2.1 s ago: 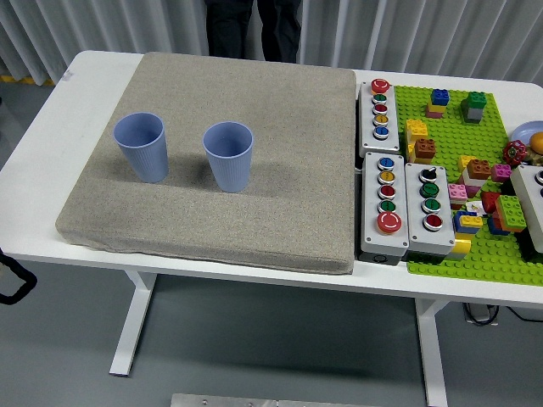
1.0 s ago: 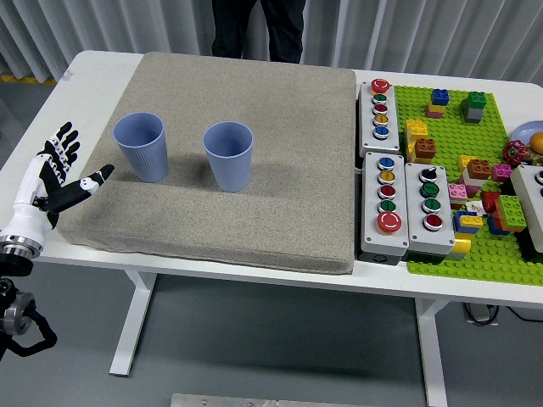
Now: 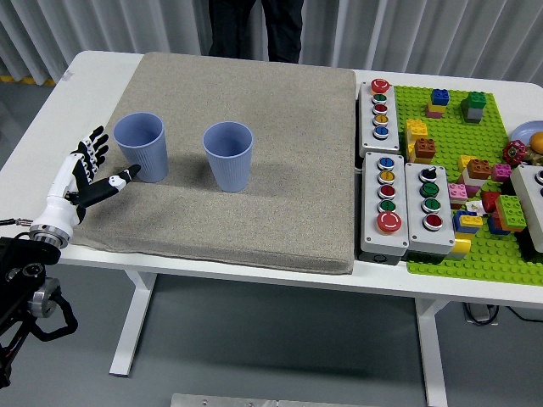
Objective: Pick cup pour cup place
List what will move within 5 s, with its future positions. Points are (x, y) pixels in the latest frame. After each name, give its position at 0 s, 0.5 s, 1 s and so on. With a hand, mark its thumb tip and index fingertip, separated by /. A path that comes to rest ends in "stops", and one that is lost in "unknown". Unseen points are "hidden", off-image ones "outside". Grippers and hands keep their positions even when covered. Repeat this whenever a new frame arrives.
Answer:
white and black robot hand: (139, 166)/(103, 128) (152, 158)/(115, 120) (157, 156)/(121, 118) (158, 163)/(123, 127) (160, 163)/(126, 129) (161, 160)/(128, 128) (162, 157)/(129, 128) (166, 154)/(133, 130) stops

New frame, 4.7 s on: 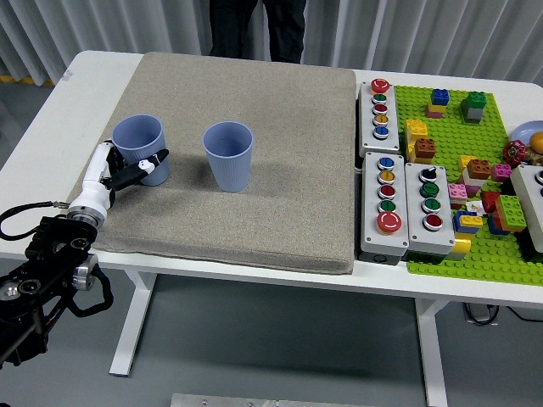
blue ribbed plastic cup: (142, 149) (140, 149) (143, 117) (167, 87) (185, 92) (190, 102) (188, 109) (184, 108) stops
white and black robot hand: (168, 152)/(138, 131) (166, 149)/(134, 131) (172, 126)/(134, 98) (194, 111)/(158, 64) (207, 123)/(184, 65) (211, 132)/(194, 77) (207, 137)/(197, 84) (202, 136)/(195, 82) (200, 134)/(196, 82) stops
human hand: outside outside outside outside outside outside outside outside outside (338, 11)/(335, 21) (351, 29)/(350, 45)

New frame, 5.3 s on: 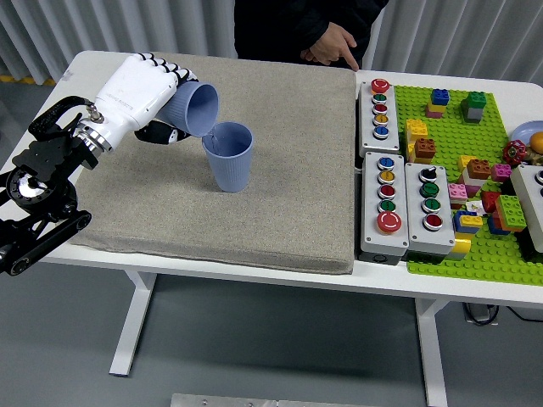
blue ribbed plastic cup: (182, 107) (183, 106) (187, 102) (190, 99) (187, 97) (171, 80) (139, 67) (121, 89) (117, 111) (118, 132) (127, 156)
white and black robot hand: (195, 131)/(199, 81) (195, 131)/(200, 81) (197, 127)/(204, 77) (198, 125)/(206, 74) (197, 123)/(203, 71) (188, 108)/(177, 52) (167, 85)/(129, 40) (151, 91)/(106, 69) (146, 109)/(103, 93) (147, 129)/(106, 116) (156, 153)/(118, 139)
human hand: (356, 45)/(357, 70) (373, 61)/(369, 72) (376, 67)/(370, 73) (372, 66)/(365, 73) (368, 63)/(361, 70) (364, 61)/(358, 70) (356, 61)/(352, 69) (349, 61)/(346, 68) (344, 60)/(342, 67) (342, 59)/(342, 67) (340, 57)/(342, 66)

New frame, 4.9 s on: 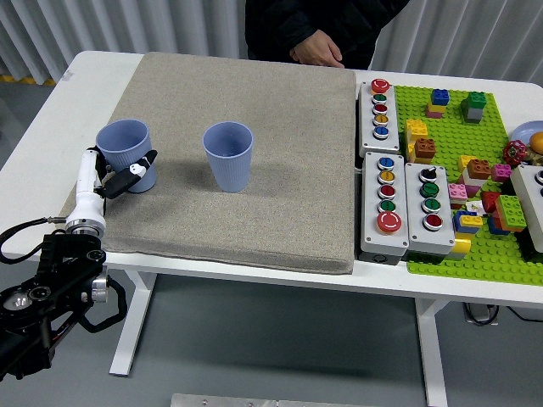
white and black robot hand: (156, 152)/(118, 138) (155, 156)/(117, 142) (154, 161)/(116, 147) (158, 160)/(120, 144) (156, 162)/(116, 145) (156, 164)/(108, 143) (154, 166)/(96, 148) (149, 169)/(96, 146) (106, 144)/(78, 120) (46, 107)/(42, 101) (23, 94)/(40, 97)
human hand: (341, 58)/(344, 68) (334, 53)/(337, 61) (310, 47)/(313, 54) (288, 44)/(294, 53) (297, 41)/(303, 49) (306, 36)/(311, 46) (322, 26)/(326, 36) (322, 17)/(326, 27) (321, 13)/(324, 23) (294, 11)/(298, 20) (268, 9)/(272, 18)

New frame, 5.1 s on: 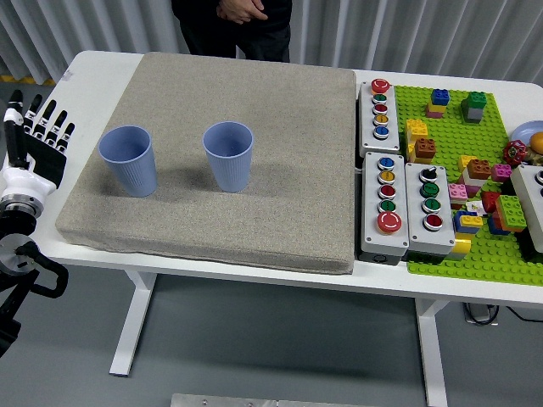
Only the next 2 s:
white and black robot hand: (18, 92)/(40, 96) (0, 103)/(23, 108) outside outside outside
human hand: (263, 8)/(267, 18) (260, 17)/(266, 26) (268, 23)/(274, 33) (276, 24)/(282, 35) (277, 26)/(283, 36)

